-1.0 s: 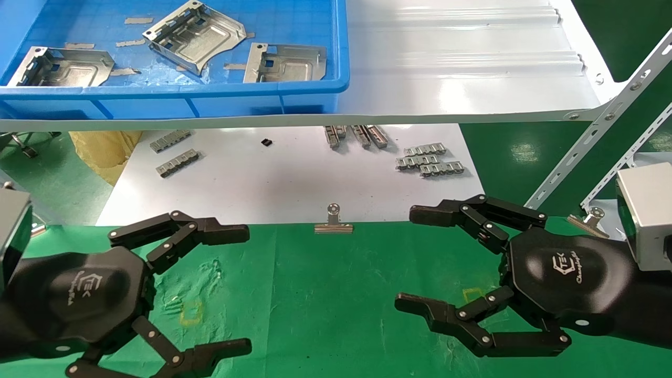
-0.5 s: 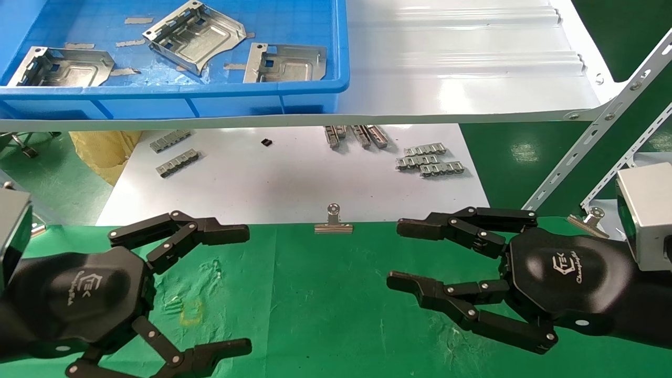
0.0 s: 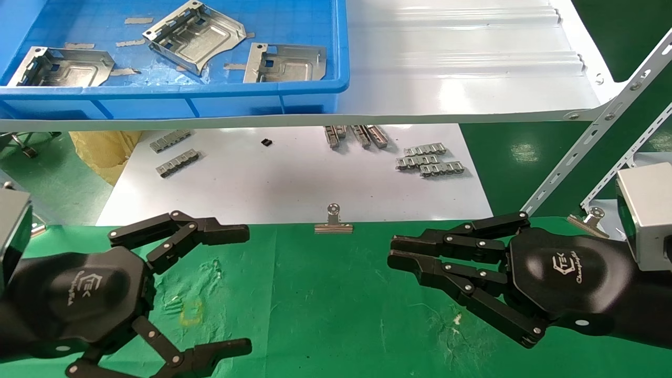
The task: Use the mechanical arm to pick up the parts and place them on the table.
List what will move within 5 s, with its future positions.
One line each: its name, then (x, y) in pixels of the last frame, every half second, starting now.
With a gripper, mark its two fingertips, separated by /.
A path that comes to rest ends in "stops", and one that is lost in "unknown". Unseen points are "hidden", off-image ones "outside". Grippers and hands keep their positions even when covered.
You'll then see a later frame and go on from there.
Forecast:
robot's left gripper: (247, 335)/(246, 242) (247, 334)/(246, 242) (247, 334)/(246, 242) (247, 334)/(246, 242) (247, 334)/(246, 242) (247, 334)/(246, 242) (248, 244)/(238, 165) (223, 2)/outside (196, 15)/outside (187, 17)/outside (182, 9)/outside
robot's right gripper: (425, 260)/(427, 244) (425, 256)/(426, 249) (426, 265)/(428, 240) (432, 283)/(436, 228) (437, 293)/(442, 222) (433, 285)/(437, 226) (426, 268)/(429, 238) (425, 256)/(426, 249) (425, 254)/(425, 250) (425, 260)/(427, 245) (429, 277)/(433, 232)

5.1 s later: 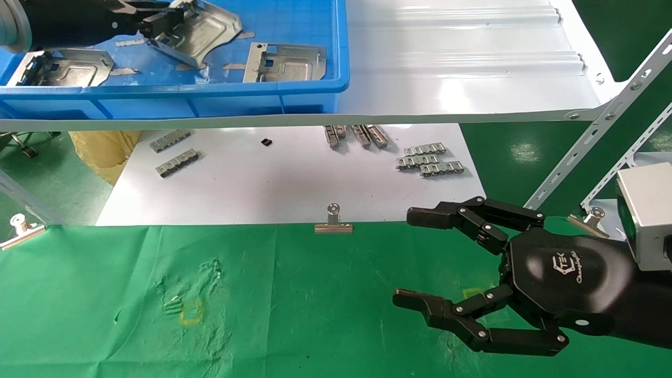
stamped metal bracket: (193, 31) (204, 5) (242, 87) (224, 228) (187, 301) (192, 306) (196, 310) stops
robot's left gripper: (182, 3)/outside outside (242, 48)/(239, 39) (229, 206)/(229, 198) (207, 279)/(208, 271) (204, 282)/(206, 273) (205, 265)/(204, 244) (204, 266)/(198, 228) (219, 266)/(211, 217) (233, 265)/(224, 211) (242, 280)/(234, 215)
robot's right gripper: (430, 281)/(435, 229) (438, 293)/(443, 222) stops

